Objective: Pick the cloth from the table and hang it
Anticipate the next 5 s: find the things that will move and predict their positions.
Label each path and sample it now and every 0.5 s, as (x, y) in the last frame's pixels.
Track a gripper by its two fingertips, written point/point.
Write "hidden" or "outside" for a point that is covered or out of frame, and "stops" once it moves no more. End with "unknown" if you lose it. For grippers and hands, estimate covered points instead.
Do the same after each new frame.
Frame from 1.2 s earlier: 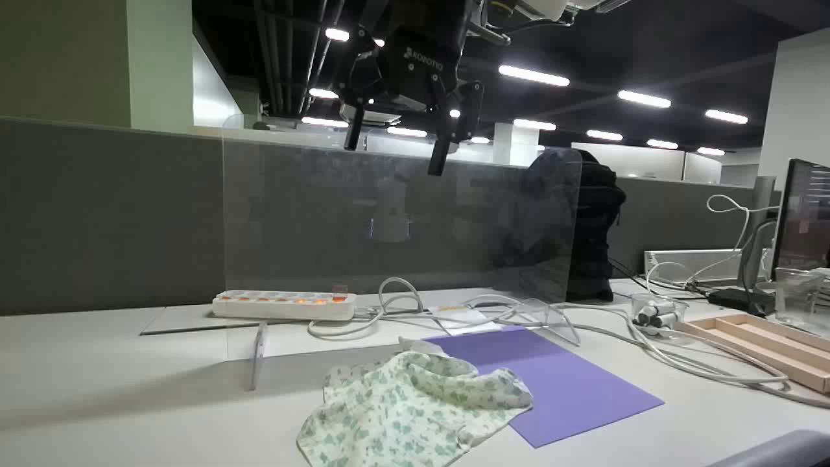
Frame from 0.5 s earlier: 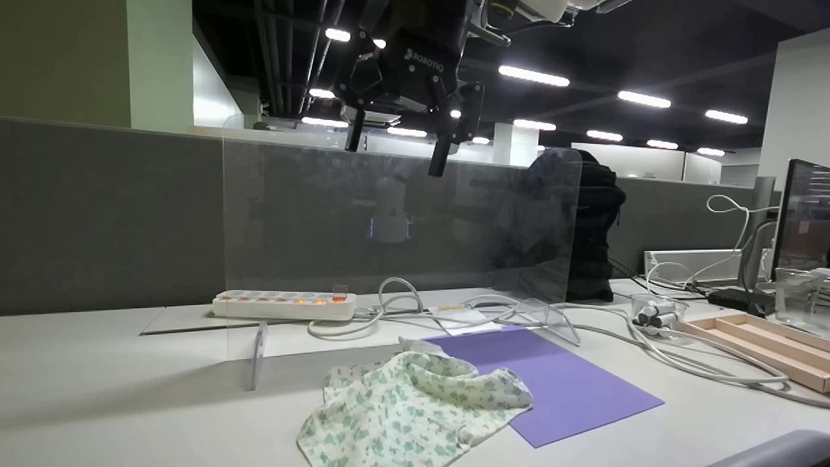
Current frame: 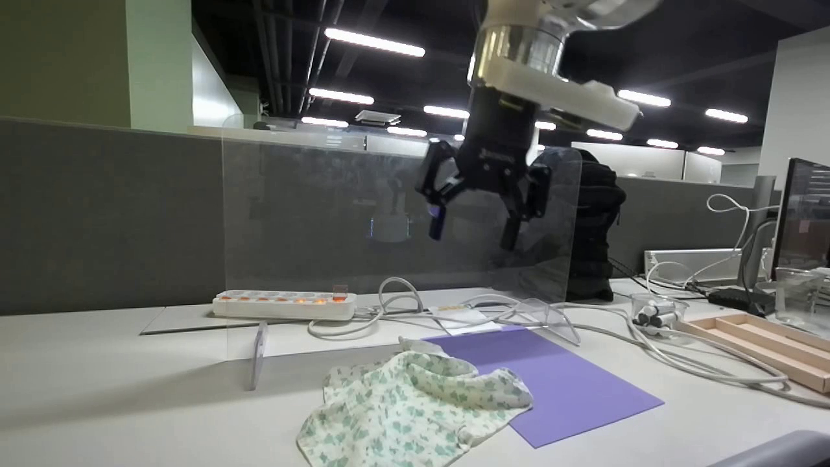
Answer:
white cloth with green pattern: (409, 409) (409, 409) (409, 409) (409, 409) (409, 409) (409, 409) (409, 409) (410, 404) (418, 384) (426, 363) (434, 340)
gripper: (503, 247)/(437, 237) (536, 294)/(480, 290) (544, 308)/(491, 306) (559, 341)/(507, 338) (556, 345)/(505, 343) (533, 340)/(488, 344) (523, 354)/(480, 363) (520, 379)/(491, 388) (510, 388)/(503, 391) (489, 314)/(488, 314) (481, 212)/(481, 212)

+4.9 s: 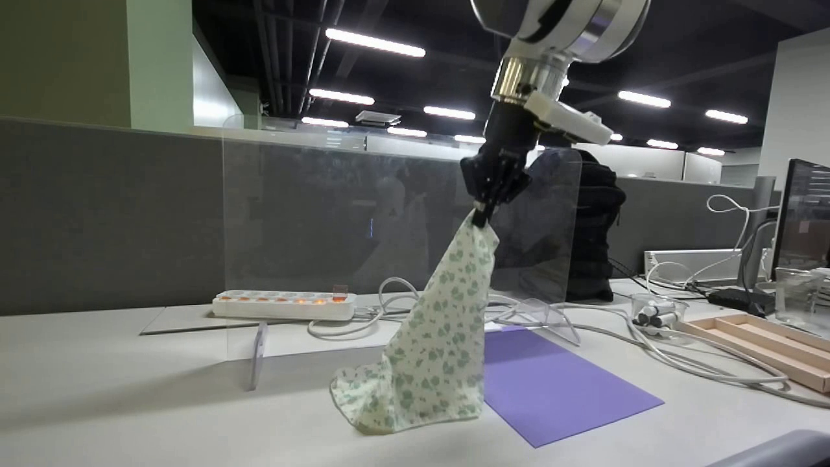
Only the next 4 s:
white cloth with green pattern: (432, 348) (440, 317) (434, 242) (442, 177) (471, 161) (484, 180) (467, 182) stops
gripper: (480, 228)/(479, 228) (474, 203)/(474, 203) (433, 132)/(432, 132) (444, 69)/(443, 69) (476, 77)/(475, 77) (443, 112)/(442, 112) (416, 151)/(416, 150) (394, 153)/(377, 148) (400, 98)/(366, 86)

